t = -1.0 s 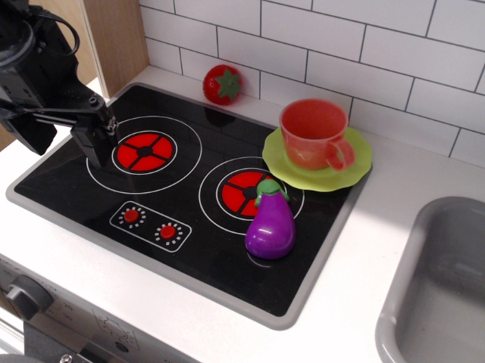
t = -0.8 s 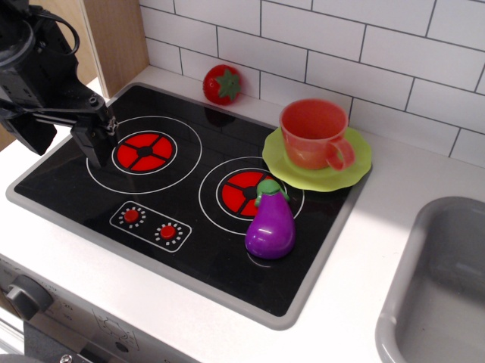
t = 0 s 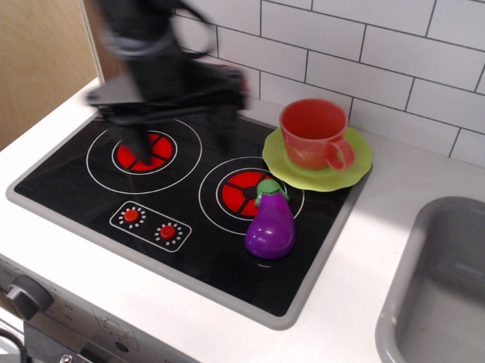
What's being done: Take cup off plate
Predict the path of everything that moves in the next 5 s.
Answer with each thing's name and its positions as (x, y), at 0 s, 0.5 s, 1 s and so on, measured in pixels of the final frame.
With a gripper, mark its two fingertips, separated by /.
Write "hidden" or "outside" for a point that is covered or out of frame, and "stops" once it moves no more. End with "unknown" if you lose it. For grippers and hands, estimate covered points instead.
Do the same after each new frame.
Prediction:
red plastic cup: (315, 135) (315, 135) (315, 135) (315, 135) (315, 135) (321, 122) (261, 113) (186, 108) (133, 103) (125, 130) (125, 136)
black robot gripper: (145, 162)/(225, 152) (235, 163)/(308, 146) (286, 167)/(352, 144) (316, 182)/(374, 158) (343, 180)/(370, 169) (349, 167)/(372, 159) (285, 154)/(310, 146) (197, 149)/(222, 142) (130, 145)/(154, 138) (118, 171)/(146, 164) (99, 179)/(155, 166)

